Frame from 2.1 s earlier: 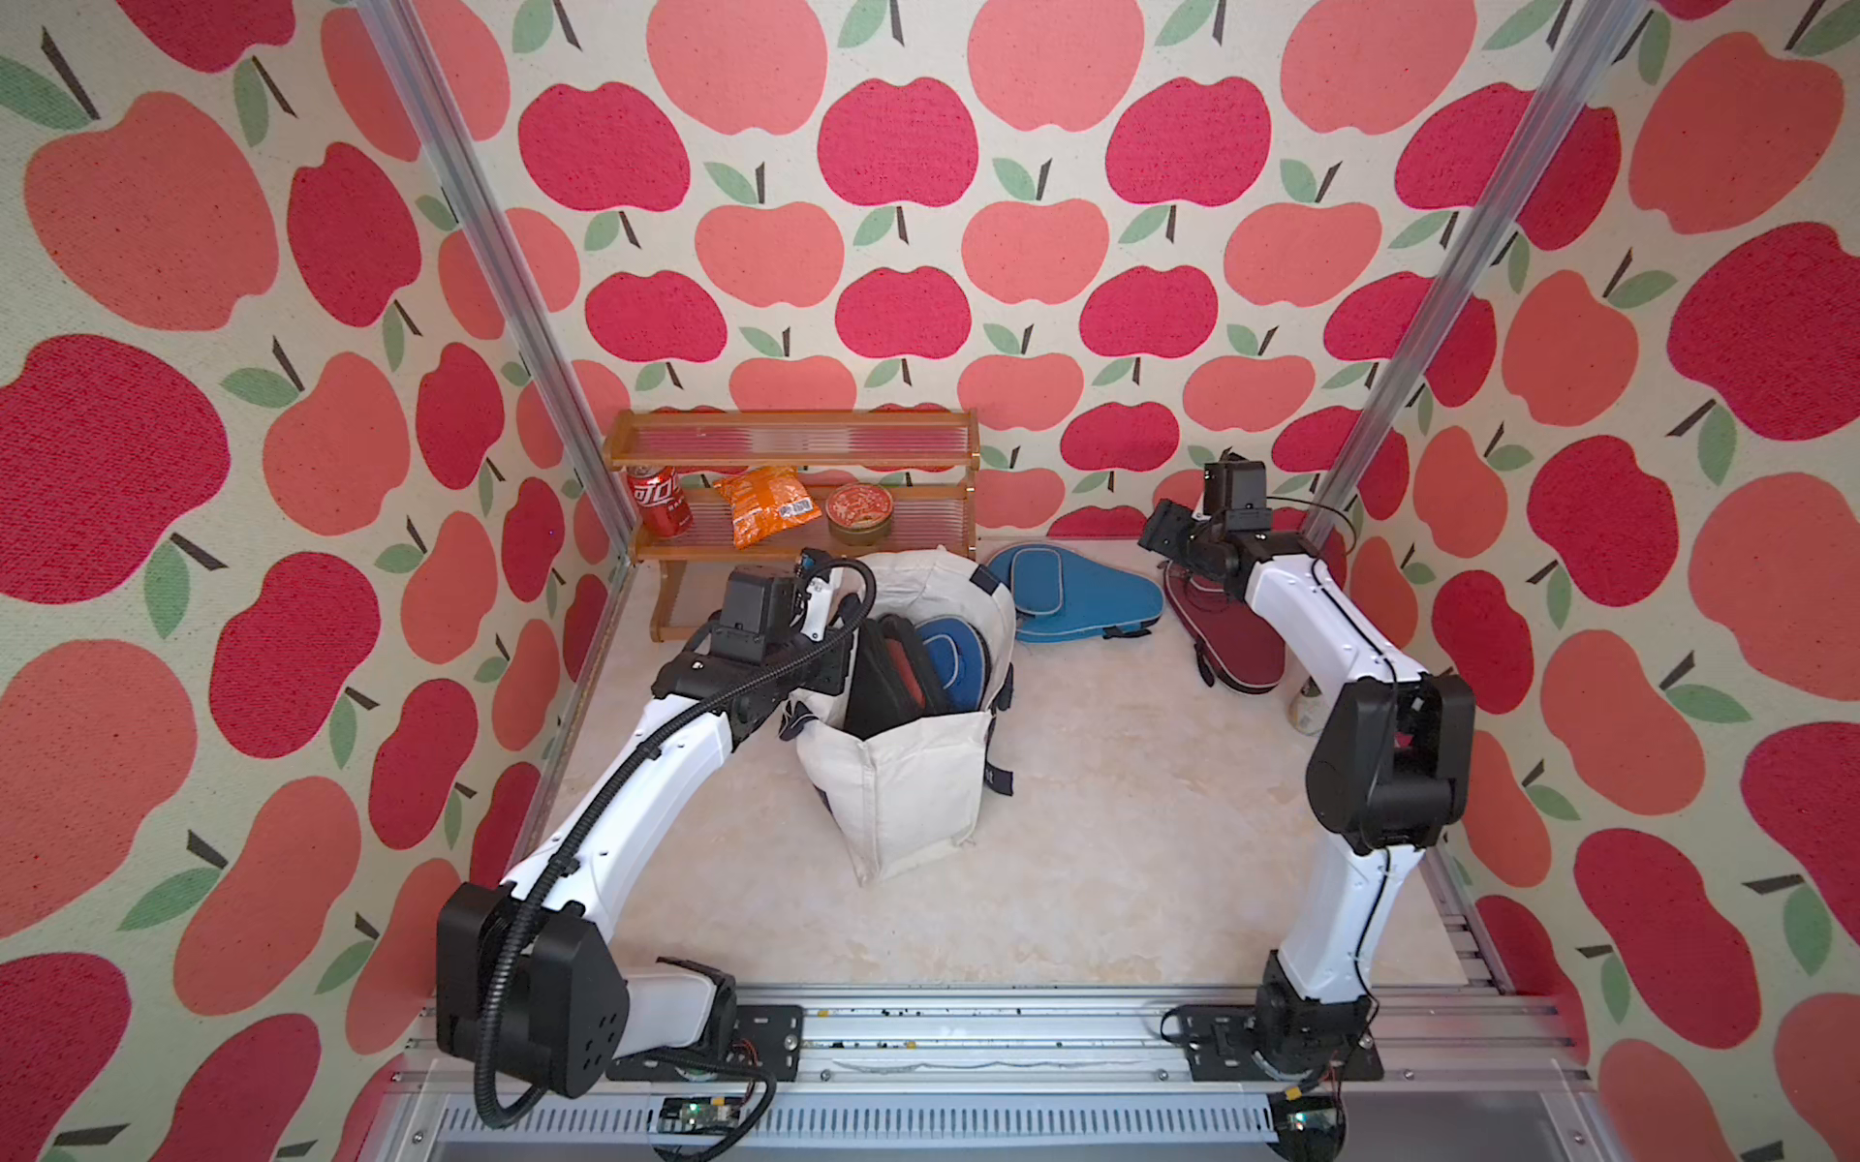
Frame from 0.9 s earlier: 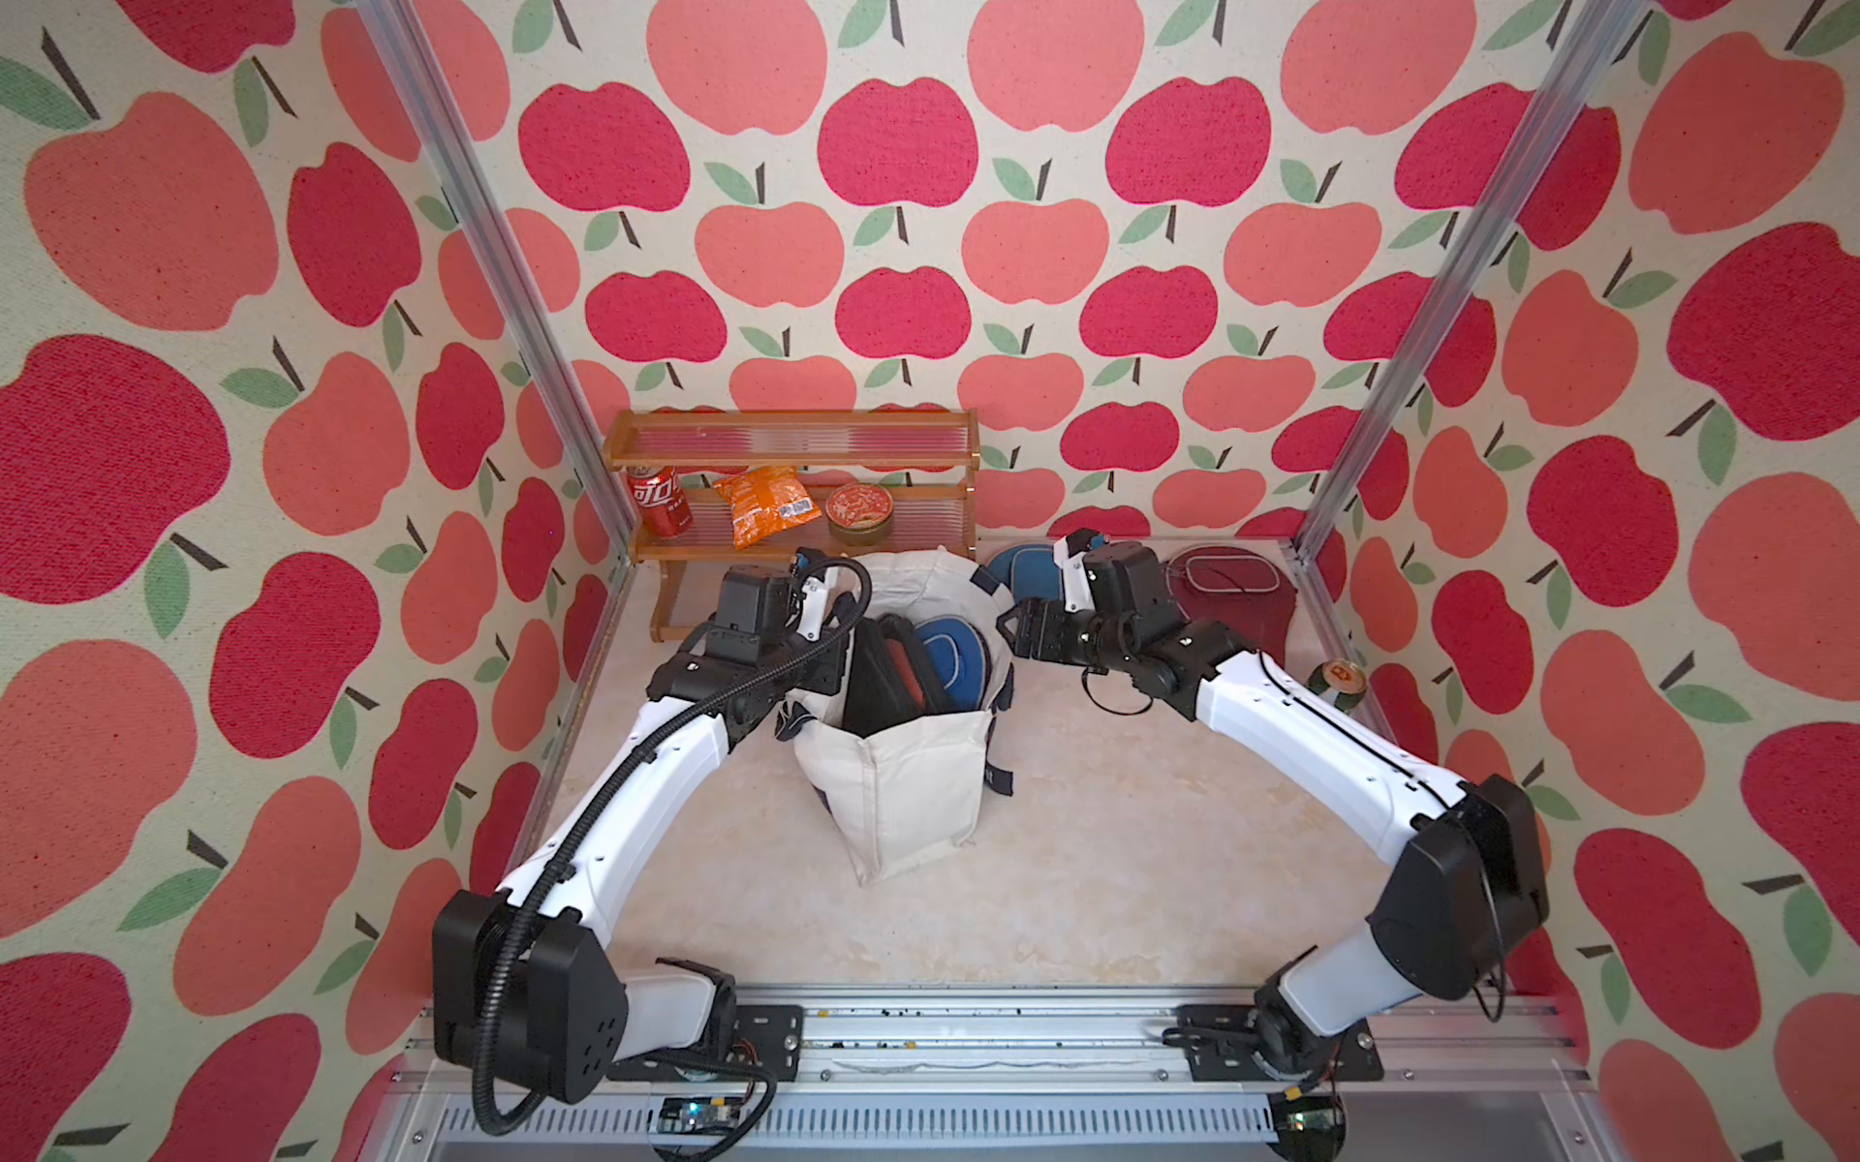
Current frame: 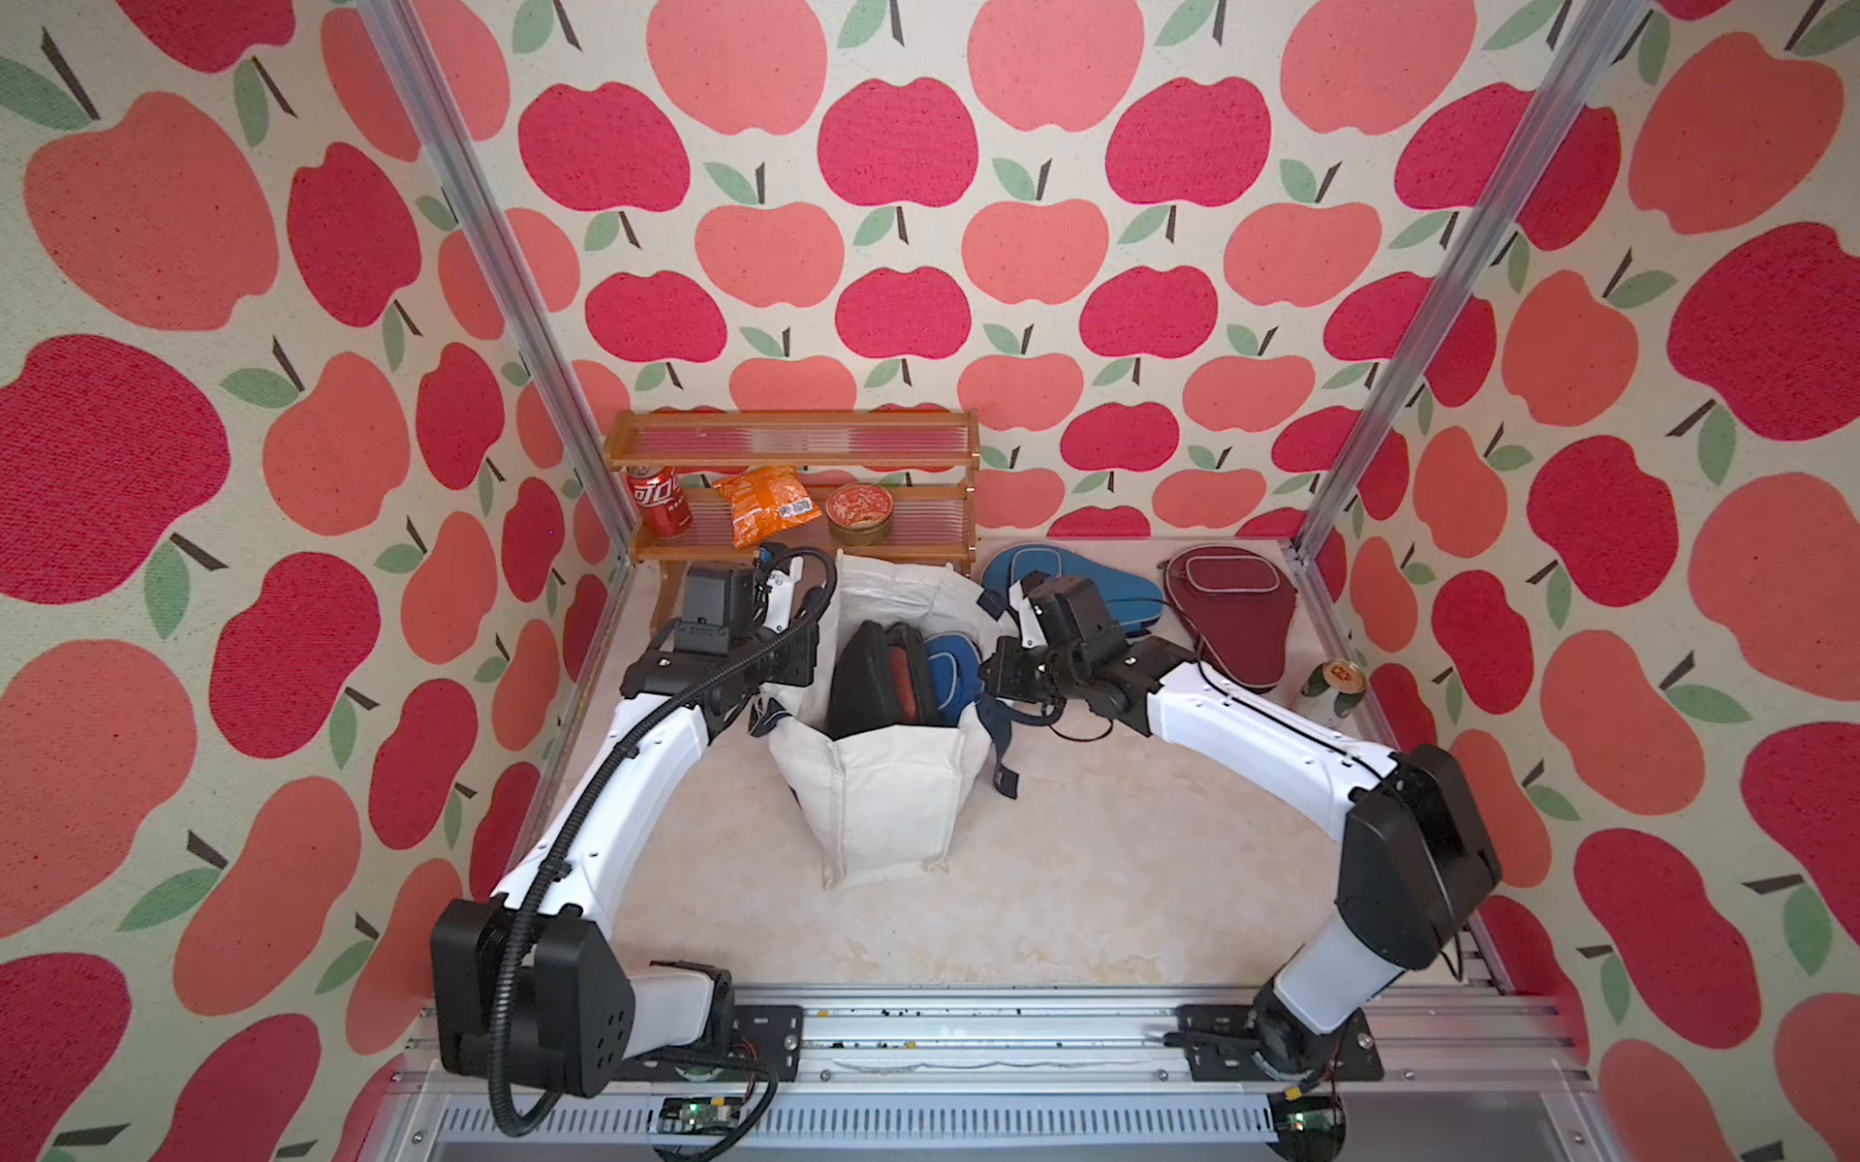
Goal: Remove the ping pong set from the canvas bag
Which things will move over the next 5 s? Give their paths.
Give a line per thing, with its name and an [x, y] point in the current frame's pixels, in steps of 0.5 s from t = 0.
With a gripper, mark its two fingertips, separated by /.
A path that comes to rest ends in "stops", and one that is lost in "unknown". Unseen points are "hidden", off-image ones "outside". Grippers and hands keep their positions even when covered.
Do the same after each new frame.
cream canvas bag: [883, 718] [859, 728] [805, 748] [811, 765] [822, 773] [829, 772] stops
black paddle-shaped case with red paddle: [860, 712] [840, 721] [797, 724] [805, 729] hidden hidden hidden hidden hidden hidden hidden
rectangular clear-front ping pong set: [898, 709] [879, 721] [817, 730] [822, 738] hidden hidden hidden hidden hidden hidden hidden
dark blue paddle case: [933, 709] [911, 728] [843, 753] [846, 764] [849, 764] [853, 761] stops
robot's left gripper: [810, 637]/[813, 637] [791, 633]/[795, 633] [787, 608]/[790, 608] [833, 629]/[836, 630] [884, 647]/[886, 648] [892, 657]/[895, 658] [901, 625]/[904, 626] [913, 633]/[915, 634] stops
robot's right gripper: [980, 673]/[982, 673] [956, 700]/[957, 700] [891, 741]/[893, 742] [916, 723]/[952, 735] [950, 699]/[978, 709] [894, 778]/[917, 783] [849, 792]/[872, 795] [898, 764]/[921, 772] [910, 706]/[926, 721] [891, 696]/[902, 714] [874, 683]/[885, 702]

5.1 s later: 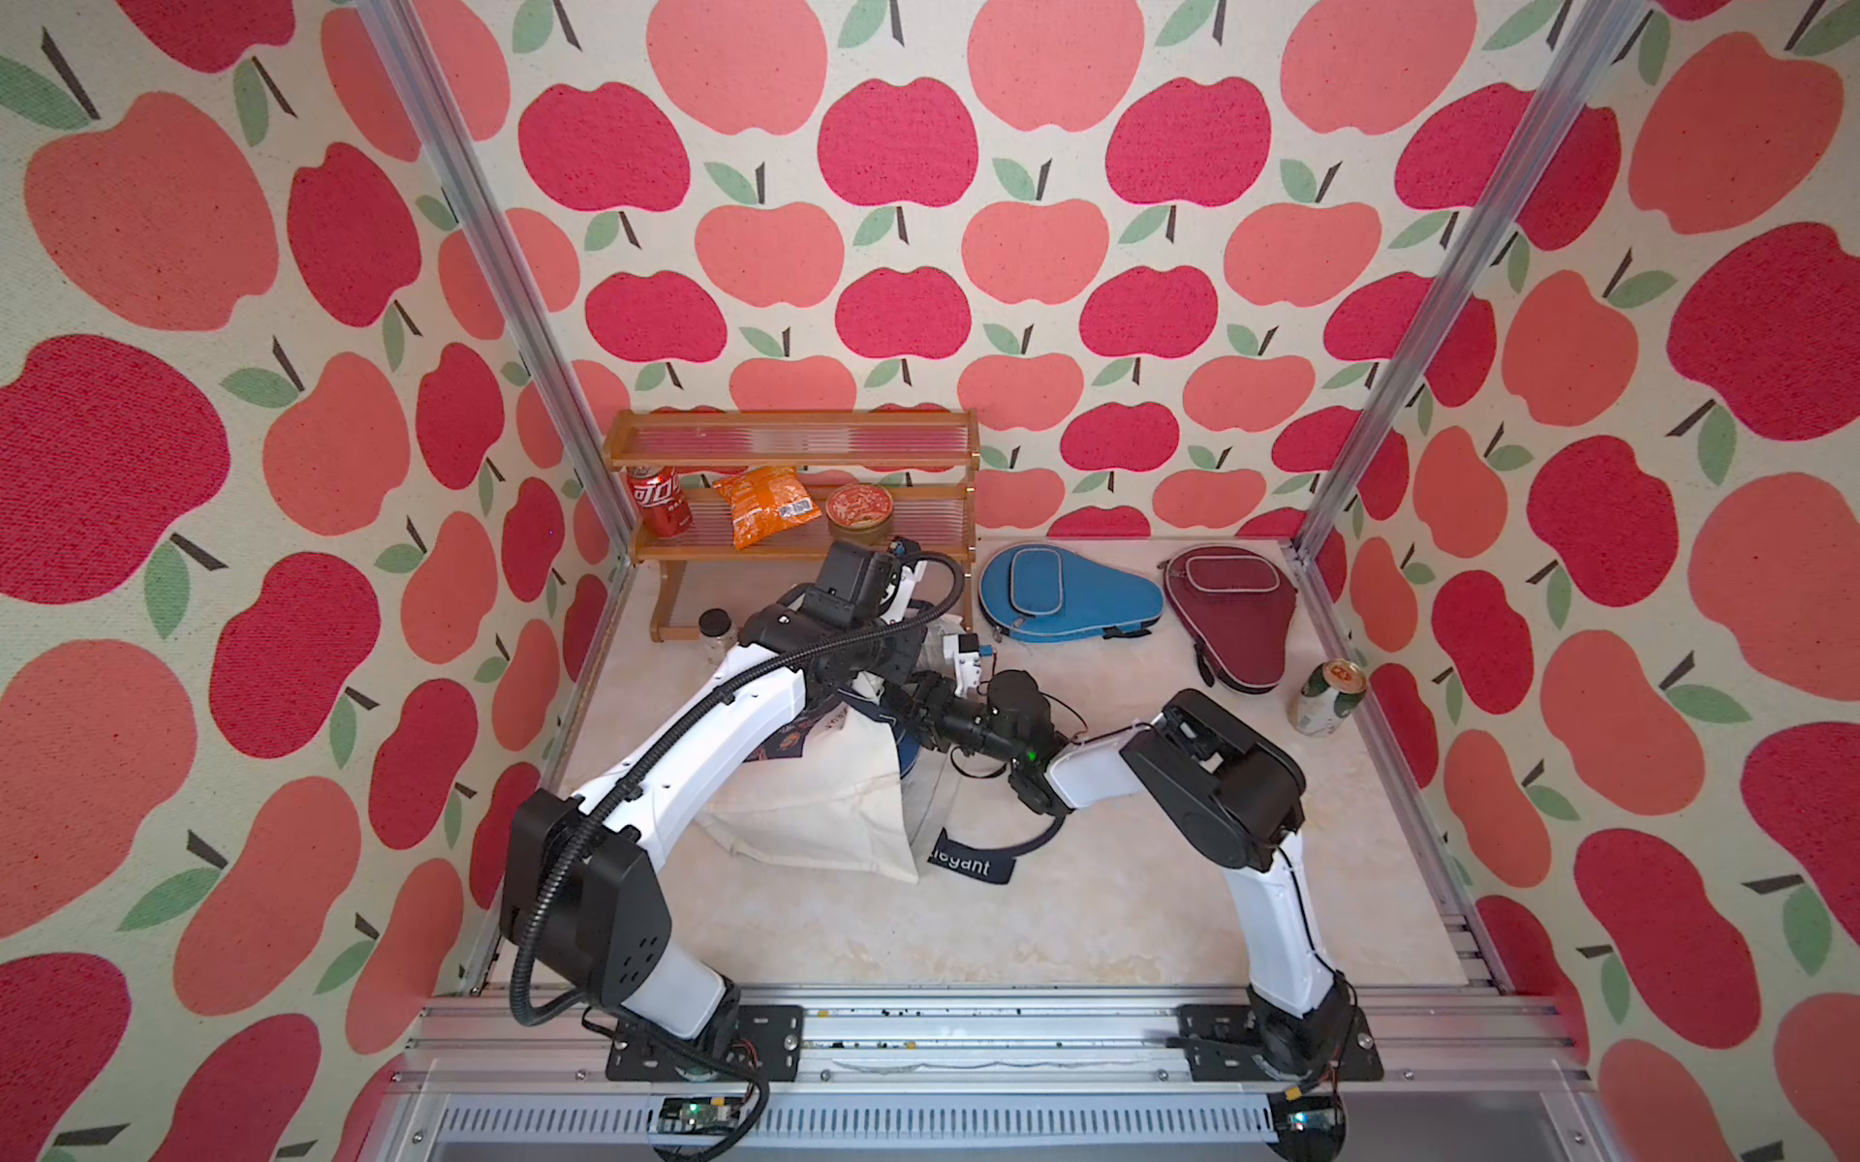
black paddle-shaped case with red paddle: hidden hidden hidden hidden hidden hidden hidden [926, 703] [1039, 704] [1152, 706] [1196, 727]
robot's left gripper: [906, 639]/[909, 640] [906, 639]/[909, 640] [908, 639]/[910, 640] [910, 640]/[913, 641] [890, 627]/[892, 628] [856, 607]/[858, 607] [840, 608]/[843, 608] [829, 612]/[832, 612] [817, 625]/[820, 625] stops
robot's right gripper: [874, 684]/[884, 703] [866, 683]/[879, 703] [859, 678]/[870, 696] [828, 674]/[838, 688] [834, 679]/[840, 687] [853, 673]/[861, 680] [878, 664]/[889, 670] [929, 643]/[941, 648] [1060, 603]/[1074, 608] [1147, 646]/[1168, 646] [1185, 697]/[1205, 689]

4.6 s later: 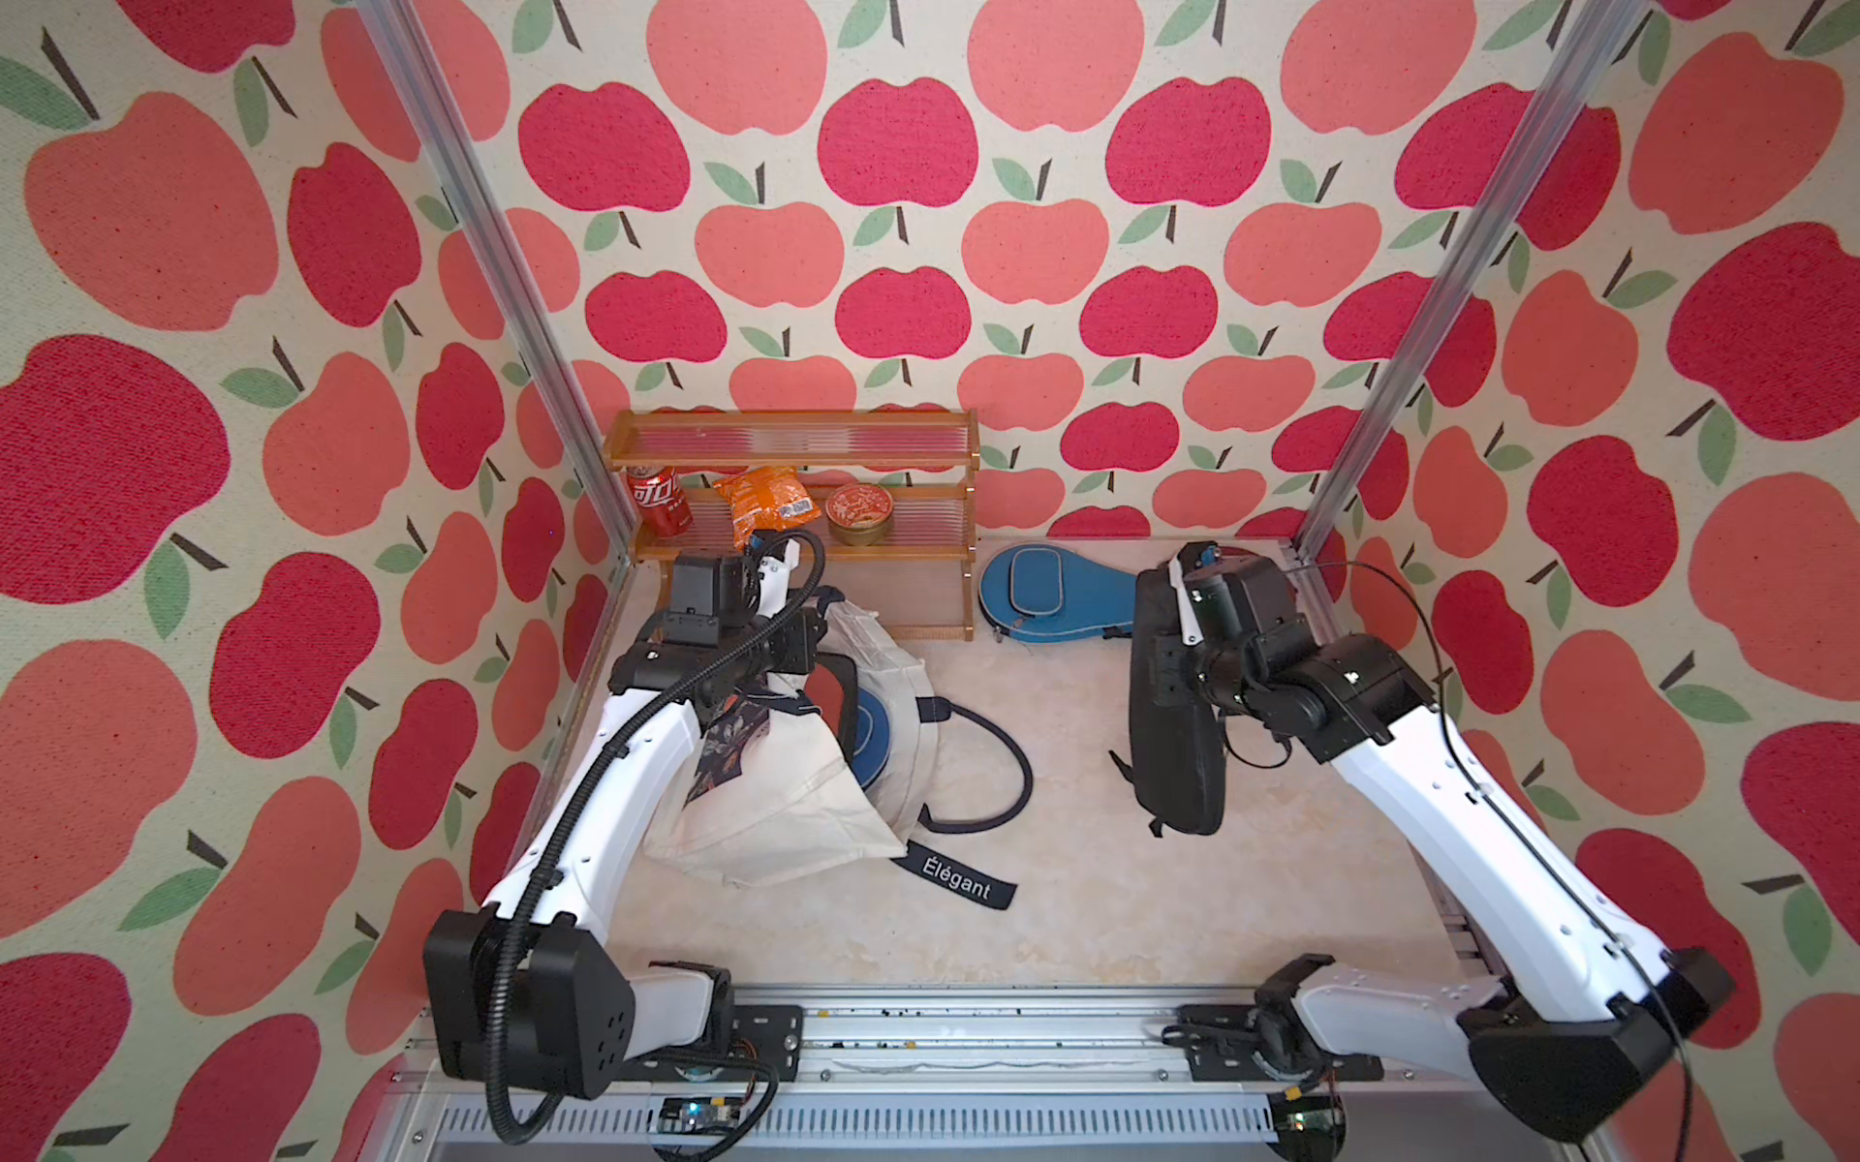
black paddle-shaped case with red paddle: [1174, 706] [1202, 732] [1230, 759] [1240, 776] [1247, 787] [1252, 792] stops
robot's right gripper: [1156, 656]/[1177, 655] [1184, 703]/[1203, 693] [1179, 727]/[1194, 715] [1190, 737]/[1204, 727] [1194, 754]/[1215, 735] [1196, 766]/[1229, 736] [1184, 783]/[1241, 744] [1178, 790]/[1244, 759] [1184, 782]/[1253, 755] [1135, 717]/[1211, 714] [977, 689]/[1021, 702]

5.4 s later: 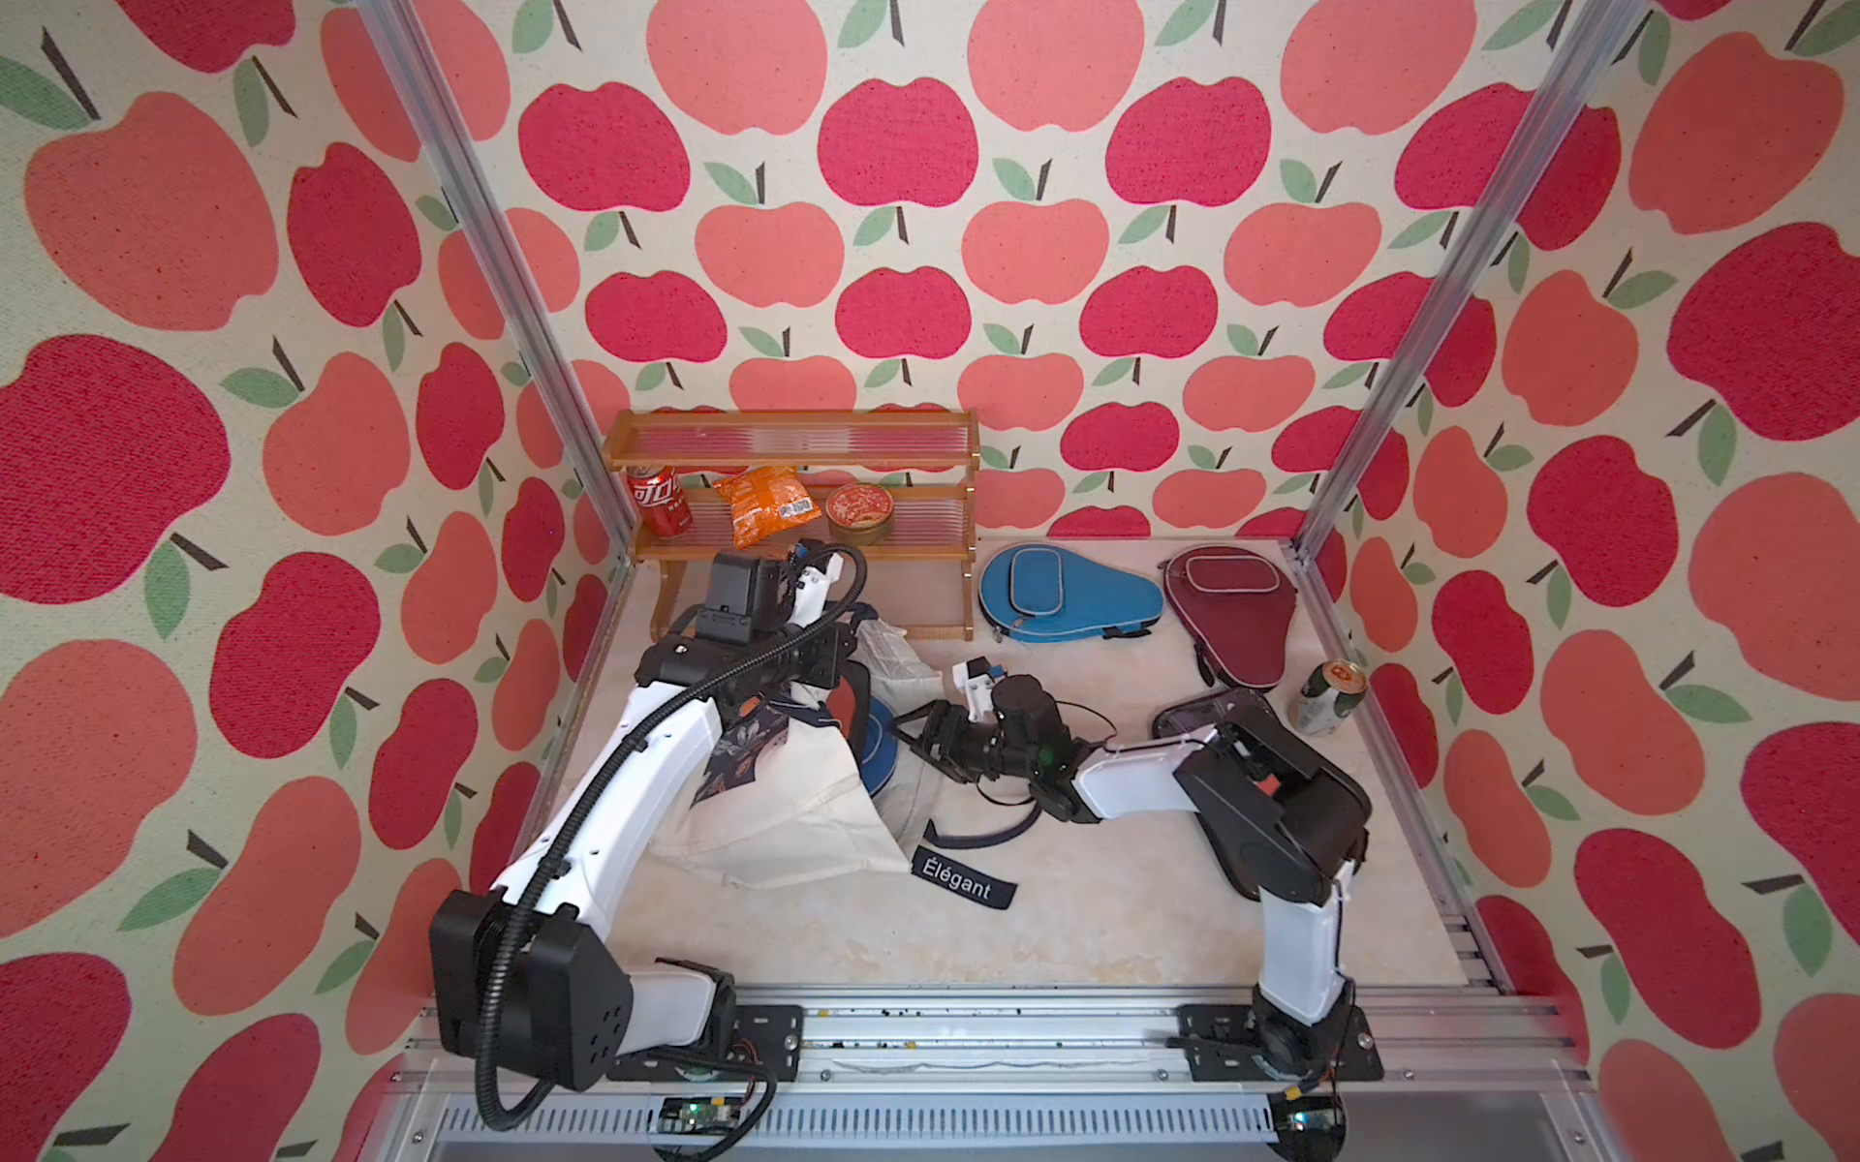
robot's right gripper: [888, 726]/[910, 746] [855, 731]/[872, 752] [863, 712]/[884, 726] [855, 727]/[877, 741] [864, 726]/[886, 739] [851, 716]/[871, 730] [842, 718]/[860, 734] [835, 709]/[851, 726] [835, 697]/[844, 713] [819, 706]/[833, 725] [825, 712]/[828, 719]

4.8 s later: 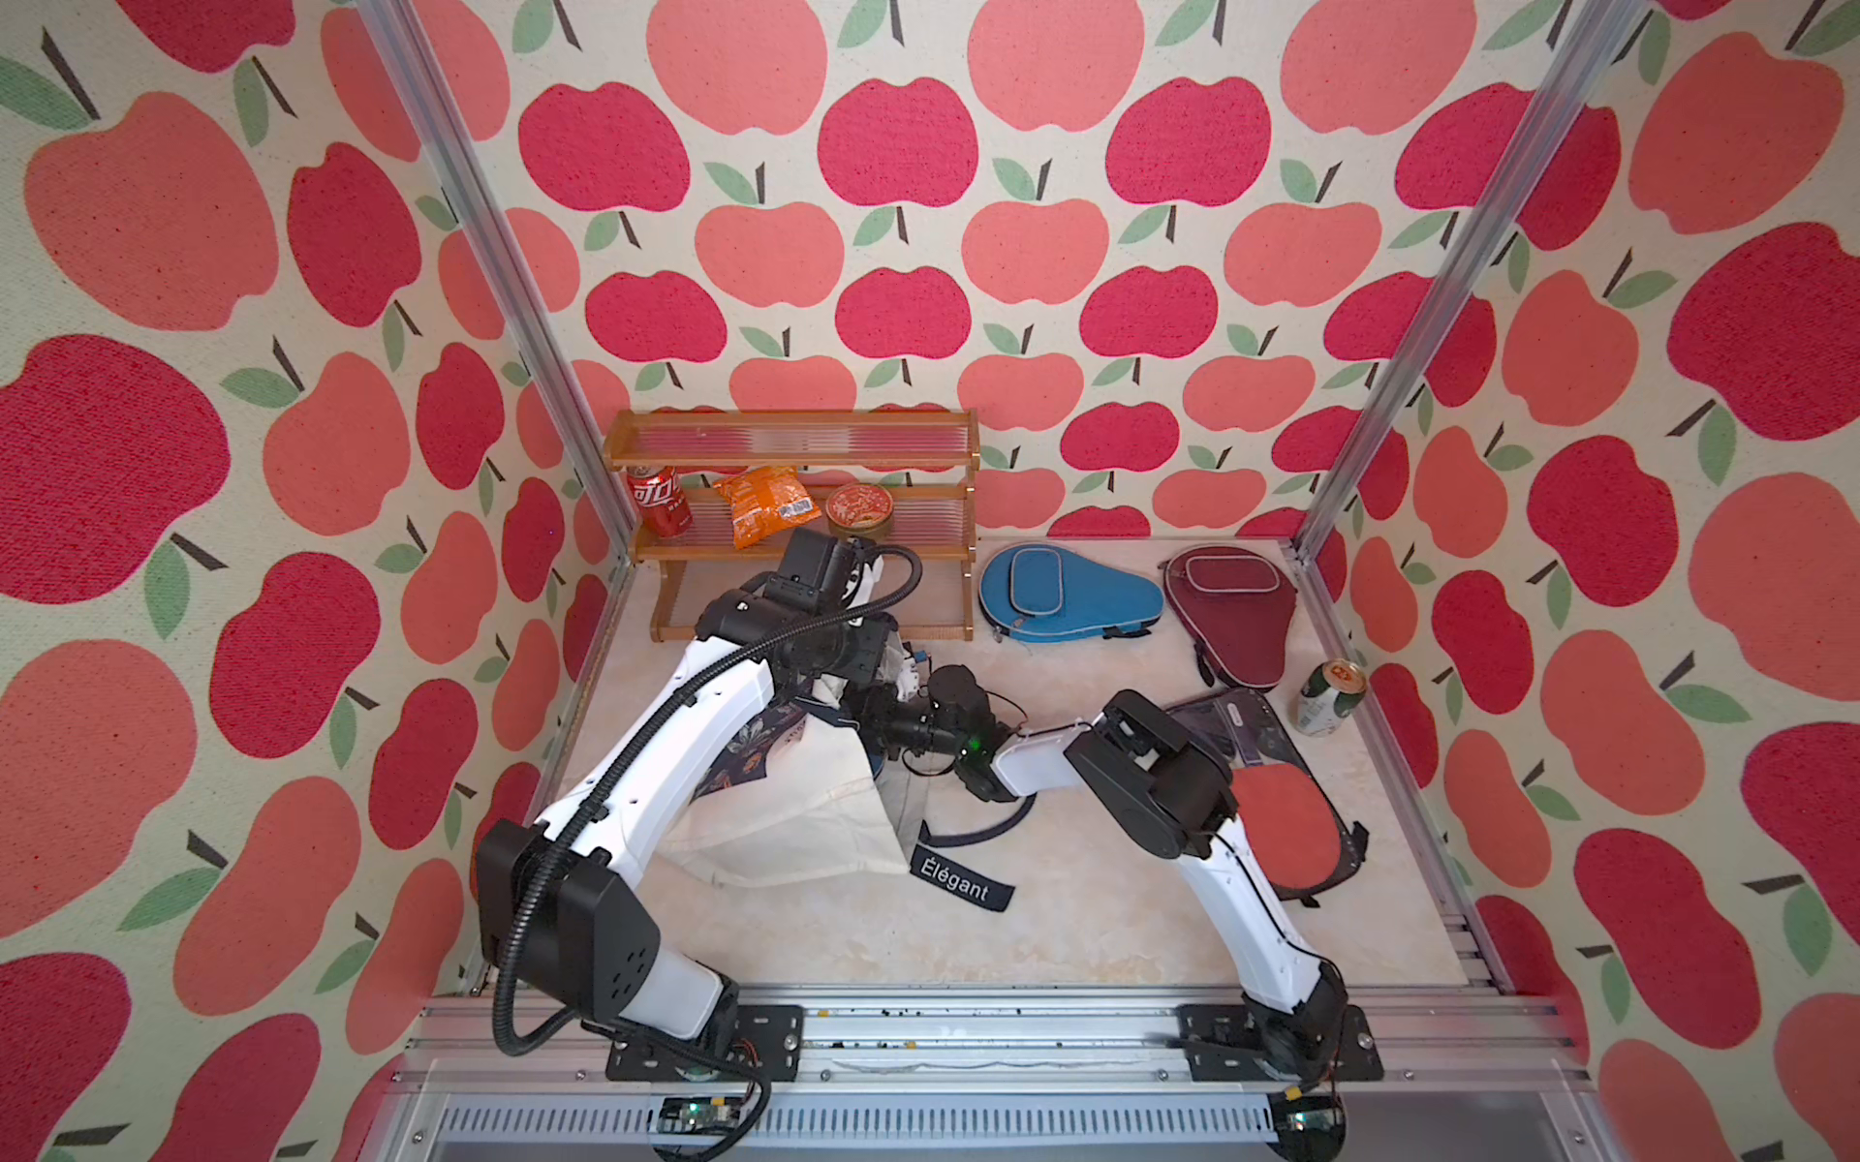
rectangular clear-front ping pong set: [805, 744] [810, 738] [821, 733] [838, 731] [856, 741] [889, 734] [953, 722] [1031, 715] [1092, 715] [1089, 746] [1083, 767]
robot's left gripper: [868, 648]/[871, 649] [863, 640]/[866, 641] [837, 627]/[840, 628] [823, 625]/[825, 625] [814, 633]/[817, 633] [802, 628]/[804, 628] [787, 629]/[790, 629] stops
robot's right gripper: [819, 709]/[825, 719] [836, 709]/[840, 714] [846, 703]/[852, 708] [866, 700]/[873, 703] [887, 704]/[894, 706] [920, 692]/[928, 695] [1009, 648]/[1015, 653] [1115, 645]/[1120, 653] [1142, 668]/[1146, 676] [1129, 699]/[1134, 706] [1118, 723]/[1123, 730]

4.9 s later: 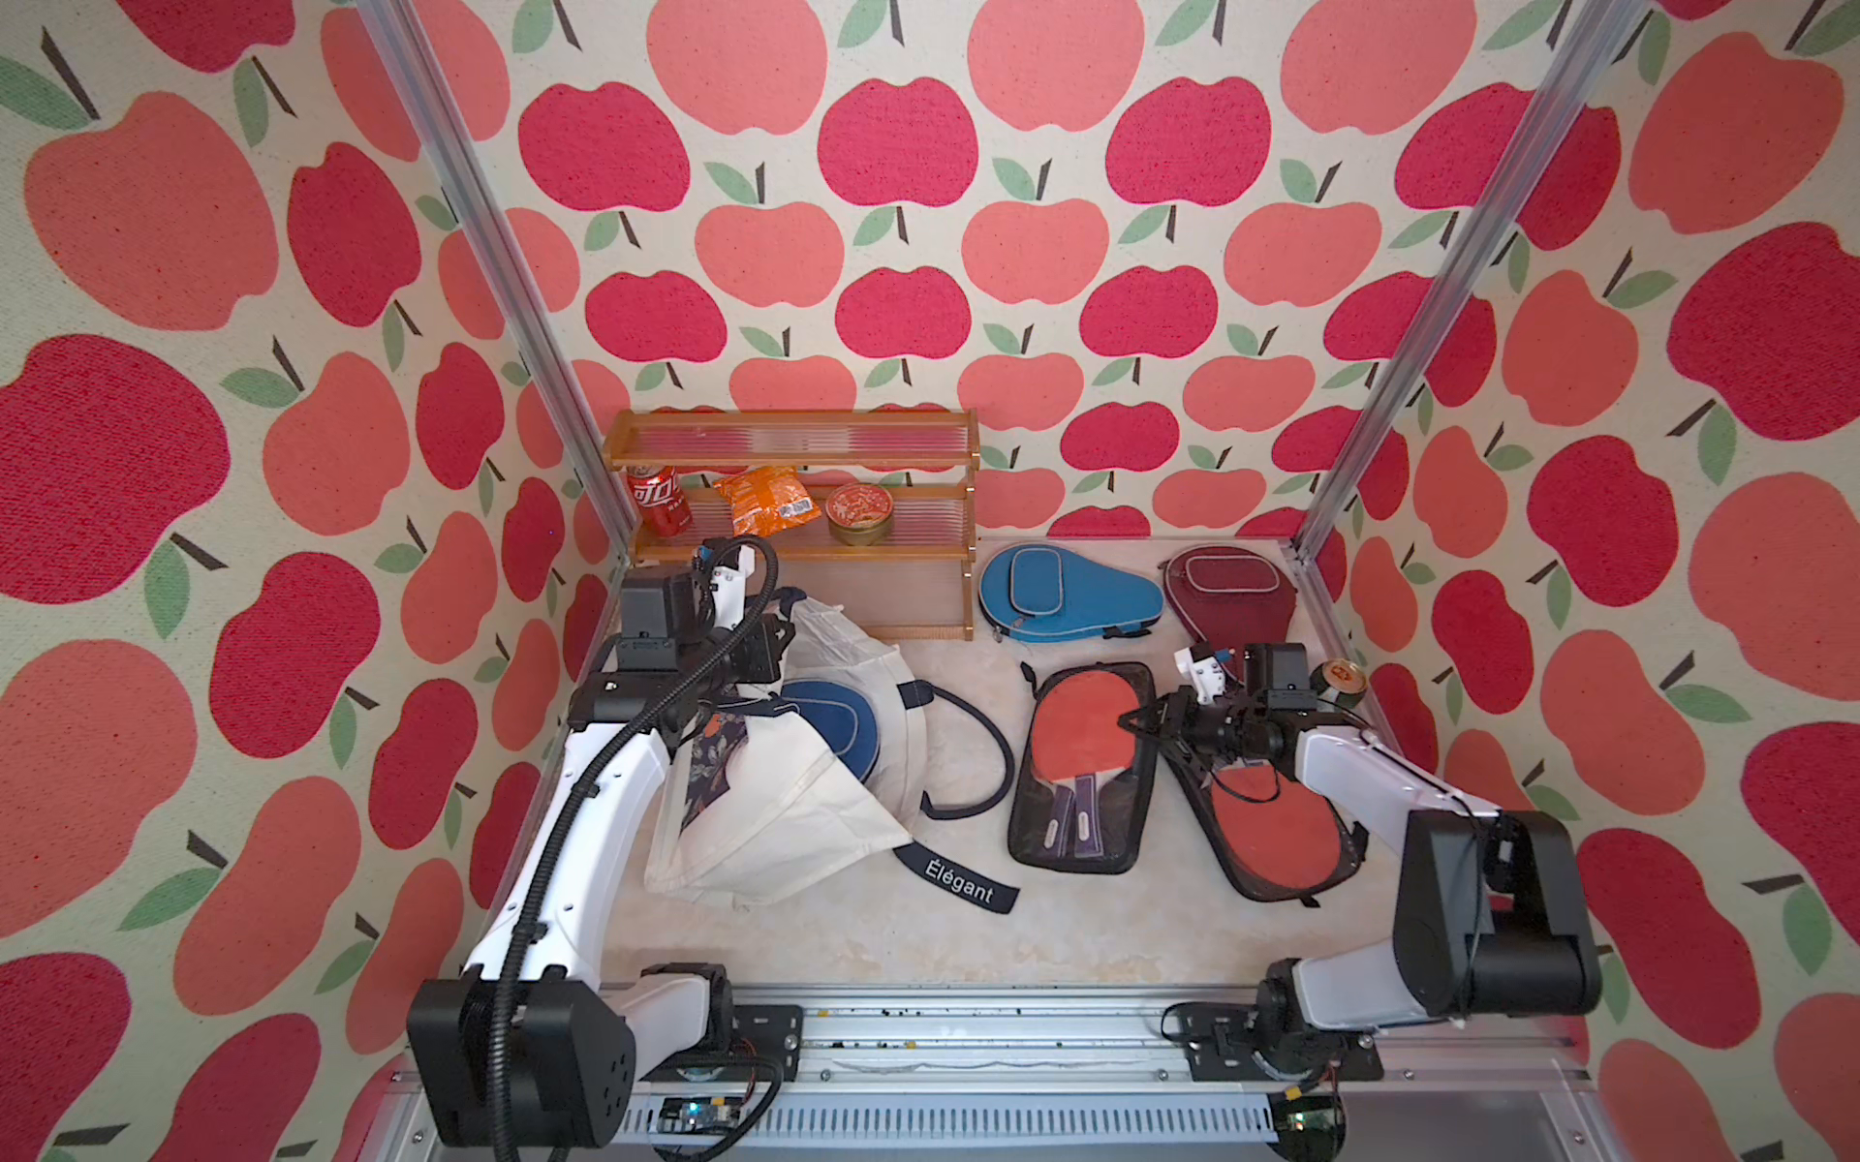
robot's left gripper: [786, 629]/[789, 629] [786, 629]/[789, 629] [787, 629]/[790, 629] [790, 630]/[793, 630] [796, 631]/[799, 631] [800, 633]/[803, 633] [804, 636]/[807, 636] [812, 642]/[815, 642] [815, 644]/[817, 644] stops
robot's right gripper: [1120, 721]/[1126, 728] [1110, 719]/[1115, 726] [1106, 715]/[1119, 731] [1100, 711]/[1132, 740] [1085, 718]/[1137, 742] [1088, 707]/[1153, 719] [1069, 674]/[1140, 675] [942, 736]/[1003, 729] [863, 757]/[903, 763] [838, 747]/[869, 759] [855, 745]/[891, 756]

